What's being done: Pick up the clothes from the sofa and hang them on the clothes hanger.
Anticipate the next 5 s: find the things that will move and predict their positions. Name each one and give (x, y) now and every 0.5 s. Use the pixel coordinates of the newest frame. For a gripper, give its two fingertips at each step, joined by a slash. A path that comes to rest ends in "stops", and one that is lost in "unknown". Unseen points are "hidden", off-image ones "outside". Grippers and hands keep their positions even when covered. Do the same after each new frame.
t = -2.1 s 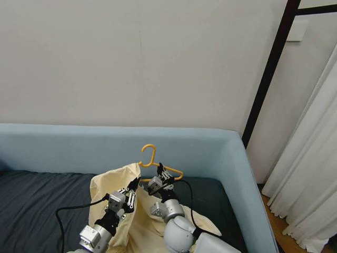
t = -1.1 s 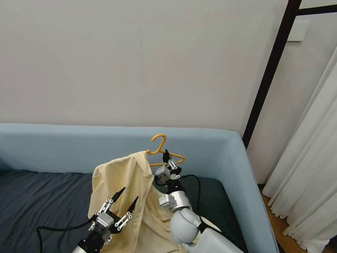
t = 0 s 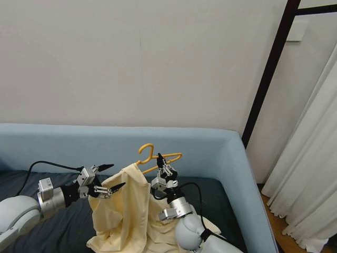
pale yellow jacket: (140, 218) (139, 219) (138, 219) (138, 219) (138, 220) (138, 221) (138, 221) (138, 222) (138, 222) (141, 220) (145, 213)
orange clothes hanger: (142, 168) (137, 169) (132, 168) (131, 169) (130, 172) (128, 174) (127, 175) (127, 177) (126, 179) stops
robot's left gripper: (113, 167)/(123, 182) (115, 176)/(119, 181) (114, 179)/(115, 180) (110, 178)/(111, 179) (110, 182)/(111, 183) (110, 186)/(111, 187) (109, 187)/(110, 188) (109, 187)/(110, 188) (109, 190)/(110, 191) (109, 191)/(110, 192) (110, 188)/(111, 189)
robot's right gripper: (159, 156)/(158, 156) (153, 156)/(152, 156) (153, 157)/(151, 158) (149, 163)/(136, 172) (182, 187)/(166, 188) (187, 199)/(173, 203) (188, 208)/(177, 213) (184, 209)/(178, 212) (180, 203)/(179, 203) (183, 198)/(179, 201) (185, 172)/(185, 172)

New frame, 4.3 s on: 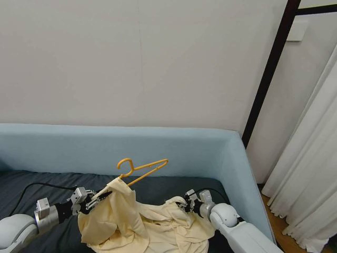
pale yellow jacket: (139, 222) (143, 216) (147, 209) (152, 203) (150, 207) (147, 204) (147, 196) (147, 196) (146, 194) (138, 193) (135, 196)
orange clothes hanger: (126, 180) (128, 179) (130, 179) (132, 178) (139, 184) (142, 173) (146, 158) (146, 157) (144, 157) (134, 155) (134, 157)
robot's left gripper: (109, 190)/(110, 192) (109, 191)/(110, 193) (113, 185)/(114, 186) (114, 188)/(114, 189) (127, 196)/(128, 198) (126, 178)/(127, 179) (128, 174)/(129, 175) (125, 173)/(126, 174) (124, 168)/(125, 169) (111, 163)/(111, 164) (114, 166)/(114, 168)
robot's right gripper: (183, 199)/(177, 202) (183, 189)/(183, 189) (194, 153)/(194, 153) (189, 128)/(189, 128) (165, 136)/(165, 136) (155, 154)/(155, 154) (144, 177)/(144, 177) (141, 193)/(141, 193) (140, 190)/(136, 195) (145, 193)/(134, 216) (161, 170)/(143, 187)

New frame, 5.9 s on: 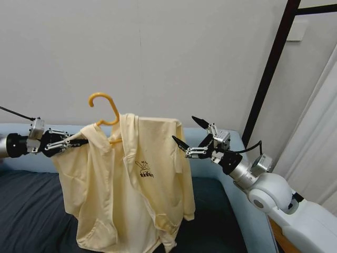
pale yellow jacket: (127, 180) (126, 166) (127, 189) (127, 197) (128, 197) (129, 198) (130, 194) (131, 189) (136, 181) (150, 179) (153, 178)
orange clothes hanger: (115, 130) (115, 118) (127, 157) (131, 168) (132, 168) (133, 168) (134, 163) (135, 156) (141, 143) (157, 141) (161, 140)
robot's left gripper: (89, 139)/(89, 140) (89, 127)/(89, 128) (102, 161)/(102, 163) (106, 171)/(106, 173) (106, 168)/(106, 169) (108, 170)/(108, 172) (108, 170)/(108, 172) (104, 155)/(103, 168) (93, 107)/(103, 124) (117, 130)/(136, 143) (120, 143)/(142, 157)
robot's right gripper: (193, 119)/(175, 135) (194, 120)/(177, 138) (183, 139)/(170, 158) (170, 152)/(167, 175) (166, 161)/(165, 177) (164, 168)/(164, 172) (163, 167)/(163, 169) (163, 157)/(163, 159) (170, 148)/(169, 150) (186, 147)/(185, 148) (186, 144)/(185, 145)

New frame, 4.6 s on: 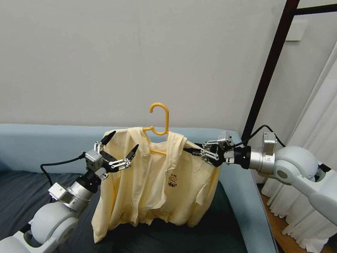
pale yellow jacket: (153, 179) (153, 177) (155, 176) (156, 177) (158, 177) (157, 176) (159, 173) (169, 167) (184, 169) (195, 172) (199, 173)
orange clothes hanger: (161, 142) (161, 140) (160, 139) (162, 139) (163, 139) (162, 138) (165, 132) (173, 122) (185, 120) (197, 123) (200, 125)
robot's left gripper: (115, 133)/(136, 145) (124, 147)/(145, 161) (138, 152)/(151, 159) (140, 151)/(144, 152) (135, 132)/(135, 132) (140, 102)/(140, 102) (159, 140)/(159, 140) (145, 137)/(152, 141) (117, 125)/(138, 133) (112, 132)/(134, 142) (117, 138)/(139, 149)
robot's right gripper: (187, 147)/(186, 148) (186, 144)/(185, 145) (185, 146)/(184, 147) (184, 146)/(183, 147) (187, 145)/(186, 146) (187, 146)/(186, 148) (186, 141)/(185, 143) (200, 128)/(199, 130) (208, 127)/(207, 128) (222, 128)/(221, 130) (223, 128)/(223, 129)

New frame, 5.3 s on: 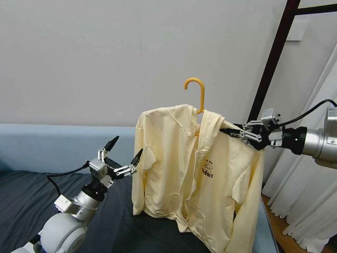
pale yellow jacket: (199, 173) (211, 153) (253, 147) (293, 144) (290, 138) (278, 125) (282, 101) (284, 99) (275, 106) (274, 105) (272, 104)
orange clothes hanger: (200, 123) (228, 90) (279, 75) (327, 68) (325, 72) (299, 61) (305, 37) (308, 27) (303, 30) stops
robot's left gripper: (119, 138)/(140, 149) (114, 144)/(137, 155) (115, 142)/(138, 154) (115, 139)/(138, 150) (119, 142)/(141, 152) (115, 142)/(137, 151) stops
robot's right gripper: (224, 127)/(223, 129) (245, 100)/(243, 101) (299, 90)/(296, 91) outside (334, 94)/(331, 94) (307, 68)/(305, 69) (315, 46)/(312, 47) (315, 37)/(312, 37) (304, 44)/(301, 45) (304, 40)/(302, 40) (304, 46)/(302, 46)

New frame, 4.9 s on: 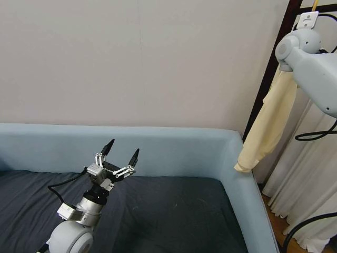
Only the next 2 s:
orange clothes hanger: (306, 27) (301, 38) (301, 40) (301, 42) (301, 43)
robot's left gripper: (114, 141)/(137, 150) (113, 141)/(136, 150) (114, 143)/(136, 151) (109, 157)/(132, 160) (81, 184)/(107, 179)
robot's right gripper: (305, 44)/(302, 44) (298, 49)/(296, 49) (301, 30)/(281, 31) (262, 76)/(236, 83) (256, 146)/(232, 152)

